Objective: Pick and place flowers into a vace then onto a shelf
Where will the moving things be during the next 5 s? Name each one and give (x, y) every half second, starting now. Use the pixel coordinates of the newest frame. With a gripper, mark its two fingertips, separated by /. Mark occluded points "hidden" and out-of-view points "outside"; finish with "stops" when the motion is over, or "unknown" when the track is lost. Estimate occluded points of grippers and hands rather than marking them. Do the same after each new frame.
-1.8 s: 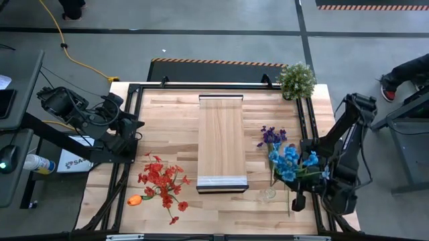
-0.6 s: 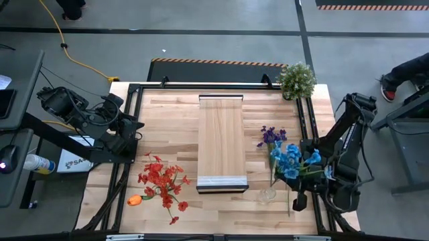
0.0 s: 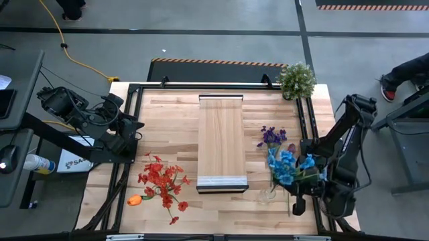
blue flower bunch: (287, 171) (283, 174) (282, 175) (279, 177) (273, 180) (269, 181) (268, 181) (267, 184) (267, 186) stops
robot's right gripper: (272, 179)/(272, 179) (271, 182)/(271, 181) (271, 183)/(271, 183) (270, 184)/(270, 183) (263, 187)/(263, 186) (262, 187)/(262, 187) (262, 189)/(262, 187) (261, 194)/(263, 185) (262, 199)/(263, 190) (263, 202)/(264, 193) (266, 199)/(267, 190)

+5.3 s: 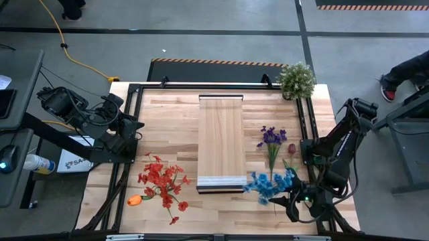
robot's right gripper: (268, 200)/(269, 191) (270, 202)/(271, 194) (275, 202)/(276, 194) (282, 207)/(282, 200) (289, 204)/(289, 197) (298, 200)/(301, 194) (301, 202)/(304, 196) (299, 209)/(301, 203) (294, 189)/(298, 184) (301, 190)/(306, 186) (304, 200)/(309, 196)

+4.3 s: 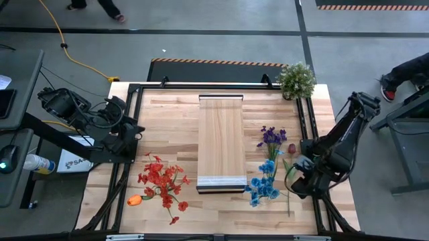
robot's right gripper: (301, 186)/(306, 181) (301, 199)/(306, 194) (304, 196)/(310, 192) (305, 191)/(310, 187) (314, 193)/(318, 190) (318, 190)/(322, 188) (310, 183)/(314, 181) (304, 173)/(308, 171) (292, 166)/(295, 164) (289, 166)/(292, 165) (288, 162)/(292, 162)

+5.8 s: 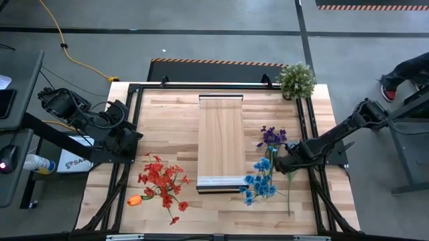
dark red tulip: (290, 172) (290, 172) (291, 173) (292, 173) (292, 173) (294, 171) (297, 157) (288, 131) (290, 99) (294, 93) (303, 96)
robot's right gripper: (290, 165)/(293, 165) (287, 165)/(292, 164) (288, 167)/(293, 167) (289, 168)/(292, 167) (289, 168)/(290, 168) (293, 164)/(293, 164) (300, 152)/(300, 152) (285, 125)/(285, 125) (286, 96)/(286, 96) (290, 90)/(290, 90) (299, 93)/(299, 93)

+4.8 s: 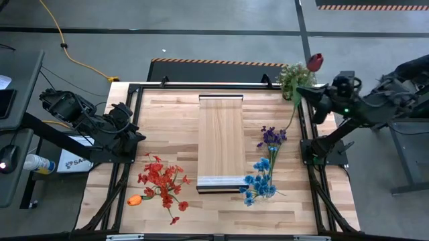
dark red tulip: (300, 91) (307, 102) (322, 134) (321, 166) (321, 197) (323, 184) (324, 171) (326, 159) (325, 148) (324, 137) (319, 136)
robot's left gripper: (139, 128)/(147, 138) (139, 128)/(147, 138) (139, 128)/(147, 138) (139, 129)/(147, 138) (140, 130)/(148, 139) (140, 131)/(148, 140) (140, 131)/(148, 140) (140, 131)/(148, 140) (142, 132)/(150, 141) (143, 132)/(151, 141) (146, 133)/(154, 142)
robot's right gripper: (296, 90)/(296, 90) (302, 105)/(302, 105) (314, 136)/(314, 136) (329, 185)/(329, 185) (315, 198)/(315, 198) (315, 183)/(315, 183) (317, 163)/(317, 163) (317, 161)/(317, 161) (318, 148)/(318, 147) (317, 135)/(317, 135) (312, 129)/(312, 129)

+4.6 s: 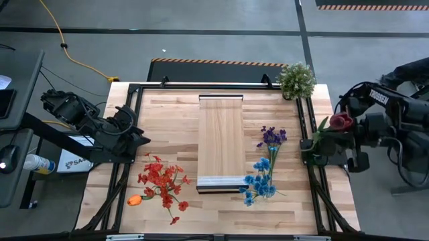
dark red tulip: (324, 135) (318, 137) (313, 138) (308, 143) (303, 150) (299, 158) (296, 163) (293, 166) (291, 169) (287, 172) (282, 173)
robot's right gripper: (317, 133)/(317, 133) (311, 128)/(311, 128) (306, 136)/(306, 136) (302, 148)/(302, 148) (301, 161)/(301, 161) (295, 161)/(295, 161) (289, 165)/(289, 165) (289, 167)/(289, 167) (288, 169)/(288, 169) (287, 170)/(287, 170) (278, 168)/(278, 168)

